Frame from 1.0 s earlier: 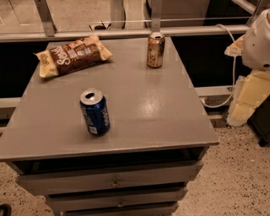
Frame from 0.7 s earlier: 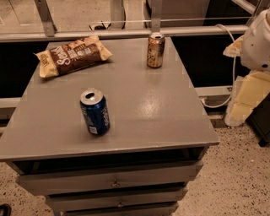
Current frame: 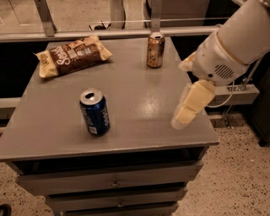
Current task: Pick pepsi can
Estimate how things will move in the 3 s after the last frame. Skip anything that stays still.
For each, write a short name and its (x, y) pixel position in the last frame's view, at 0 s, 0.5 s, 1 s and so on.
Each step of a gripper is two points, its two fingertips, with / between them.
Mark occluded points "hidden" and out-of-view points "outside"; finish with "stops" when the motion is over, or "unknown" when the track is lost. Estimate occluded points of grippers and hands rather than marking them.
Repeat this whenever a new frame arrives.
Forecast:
blue Pepsi can: (95, 112) (95, 112) (95, 112) (94, 113) (93, 114) (105, 104) (132, 86)
robot gripper: (176, 126)/(179, 66) (136, 132)/(145, 72) (97, 138)/(111, 77) (90, 132)/(101, 87) (83, 126)/(92, 97) (95, 113)/(105, 86) (123, 94)/(132, 69)

